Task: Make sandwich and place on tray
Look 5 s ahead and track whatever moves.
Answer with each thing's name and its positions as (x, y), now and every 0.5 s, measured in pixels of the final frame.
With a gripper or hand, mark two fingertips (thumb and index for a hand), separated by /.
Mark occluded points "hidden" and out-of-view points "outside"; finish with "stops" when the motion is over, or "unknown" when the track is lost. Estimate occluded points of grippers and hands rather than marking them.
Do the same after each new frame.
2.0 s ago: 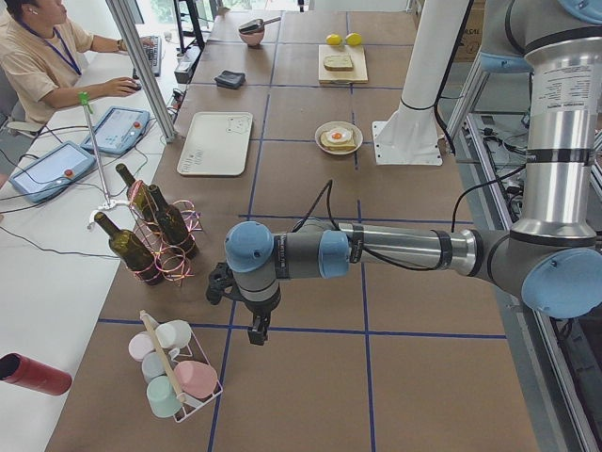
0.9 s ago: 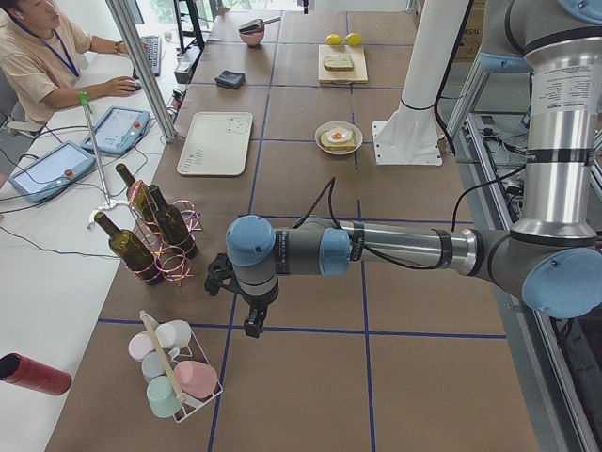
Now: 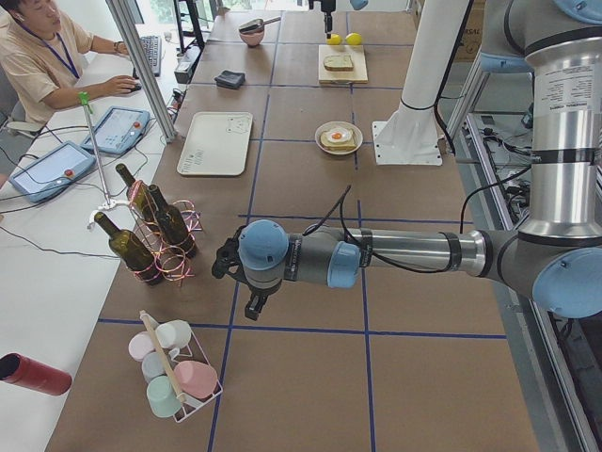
plain bread slice: (338, 63) (338, 63) (338, 63) (338, 63) (338, 63) (338, 63) (337, 66) (335, 71) (336, 93) (337, 115) (338, 133)
hand on the left: (127, 79)/(137, 82) (127, 79)/(137, 82) (127, 79)/(137, 81) (126, 78)/(136, 81) (126, 78)/(136, 81) (126, 78)/(136, 81) (125, 78)/(136, 81) (124, 78)/(134, 80) (118, 75)/(128, 78) (113, 73)/(122, 76) (101, 69)/(109, 72)
hand on the right: (138, 50)/(145, 46) (137, 50)/(144, 46) (137, 50)/(144, 46) (137, 50)/(144, 46) (137, 50)/(144, 46) (137, 50)/(144, 46) (136, 50)/(143, 47) (134, 51)/(141, 48) (115, 56)/(121, 55) (95, 60)/(101, 63) (75, 63)/(81, 68)
robot's right gripper: (329, 41)/(328, 35) (335, 52)/(334, 47) (336, 57)/(336, 53) (338, 59)/(337, 56) (339, 60)/(339, 58) (339, 61)/(339, 60) (342, 60)/(341, 60) (335, 66)/(335, 67) (327, 97)/(327, 97) (336, 124)/(336, 124) (339, 127)/(339, 127)

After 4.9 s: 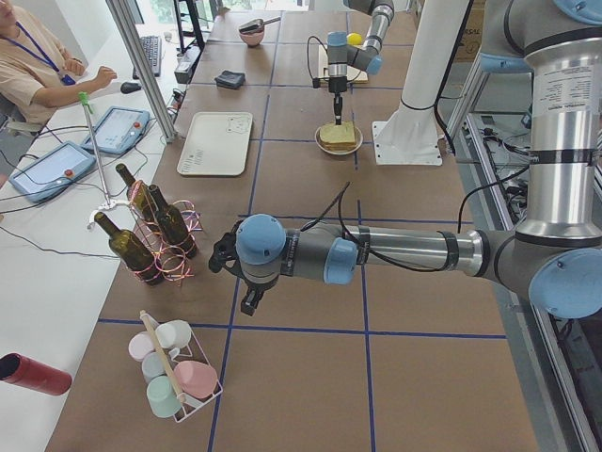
hand on the left: (108, 71)/(117, 74) (63, 59)/(73, 63) (43, 54)/(53, 59) (41, 56)/(51, 60) (43, 58)/(53, 63) (52, 70)/(60, 72) (60, 81)/(67, 81) (65, 88)/(71, 87) (64, 87)/(71, 88) (67, 83)/(74, 85) (72, 78)/(80, 79)
hand on the right: (79, 64)/(85, 69) (57, 59)/(64, 64) (46, 58)/(54, 63) (45, 58)/(52, 64) (48, 60)/(55, 65) (58, 66)/(64, 71) (68, 72)/(72, 77) (74, 74)/(78, 80) (72, 72)/(77, 79) (70, 69)/(77, 76) (69, 67)/(76, 72)
robot's left gripper: (253, 305)/(269, 273) (253, 304)/(269, 272) (253, 304)/(269, 272) (253, 298)/(268, 266) (264, 254)/(273, 224) (285, 203)/(290, 177) (318, 170)/(319, 147) (331, 159)/(330, 142) (338, 153)/(336, 143) (340, 157)/(338, 149) (344, 158)/(342, 150)
robot's right gripper: (339, 127)/(339, 126) (339, 125)/(339, 124) (342, 125)/(343, 125) (342, 125)/(343, 124) (324, 103)/(327, 102) (306, 85)/(312, 84) (298, 79)/(304, 78) stops

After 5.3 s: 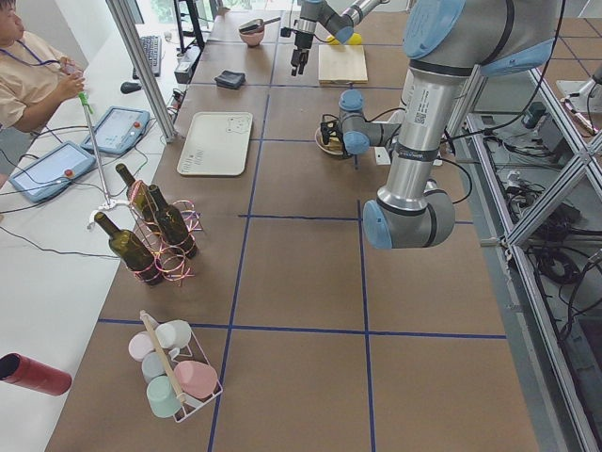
plain bread slice: (340, 134) (340, 134) (340, 134) (335, 127) (322, 115) (290, 112) (250, 114) (239, 118) (230, 122) (221, 126) (224, 128)
white plate with egg toast: (339, 137) (339, 137) (339, 137) (334, 131) (321, 119) (289, 117) (250, 119) (239, 124) (230, 128) (221, 133) (224, 135)
robot's left gripper: (345, 158)/(344, 151) (345, 158)/(344, 152) (344, 156)/(344, 154) (344, 147)/(343, 146) (335, 134)/(334, 133) (307, 129)/(307, 128) (268, 131)/(267, 131) (238, 137)/(237, 136) (235, 139)/(234, 138) (240, 141)/(240, 140) (243, 144)/(241, 142)

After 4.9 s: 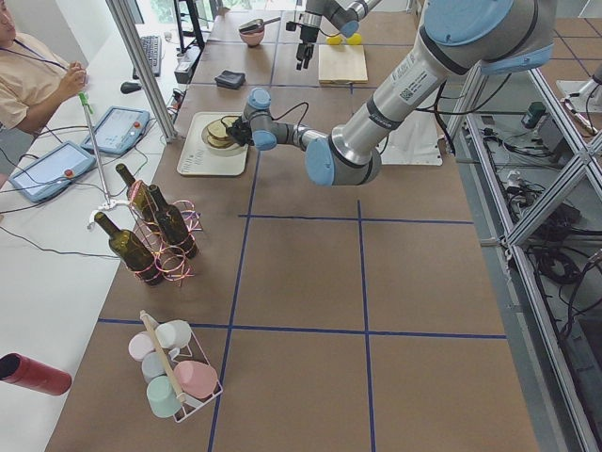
hand on the left: (75, 67)/(85, 70) (75, 67)/(85, 70) (75, 67)/(85, 70) (75, 67)/(85, 70) (75, 67)/(84, 69) (75, 66)/(84, 69) (75, 65)/(84, 68) (47, 51)/(54, 50) (14, 34)/(19, 28) (26, 38)/(32, 32) (38, 42)/(44, 35)
robot's left gripper: (243, 144)/(241, 142) (245, 150)/(237, 142) (256, 154)/(249, 145) (274, 176)/(271, 165) (260, 229)/(264, 216) (242, 283)/(250, 269) (249, 302)/(259, 273) (263, 313)/(272, 279) (251, 309)/(264, 277) (258, 317)/(270, 284) (263, 320)/(273, 286)
robot's right gripper: (299, 72)/(305, 71) (299, 71)/(305, 70) (298, 69)/(305, 68) (293, 51)/(298, 49) (291, 25)/(294, 20) (299, 9)/(298, 2) (304, 9)/(304, 2) (305, 10)/(304, 3) (303, 12)/(302, 5) stops

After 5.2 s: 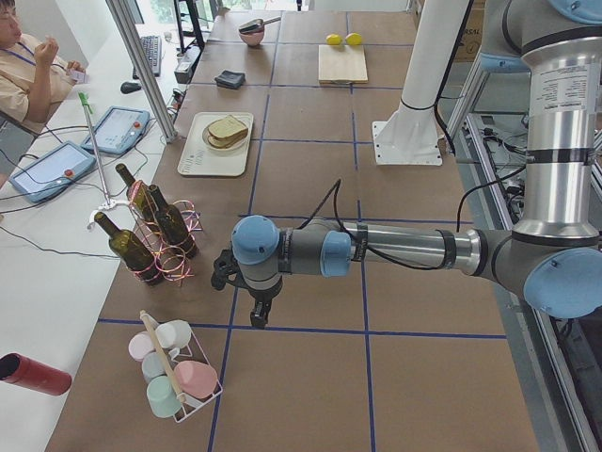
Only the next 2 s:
hand on the left: (43, 43)/(49, 37) (54, 52)/(61, 48) (64, 61)/(72, 60) (73, 69)/(83, 71) (74, 71)/(84, 73)

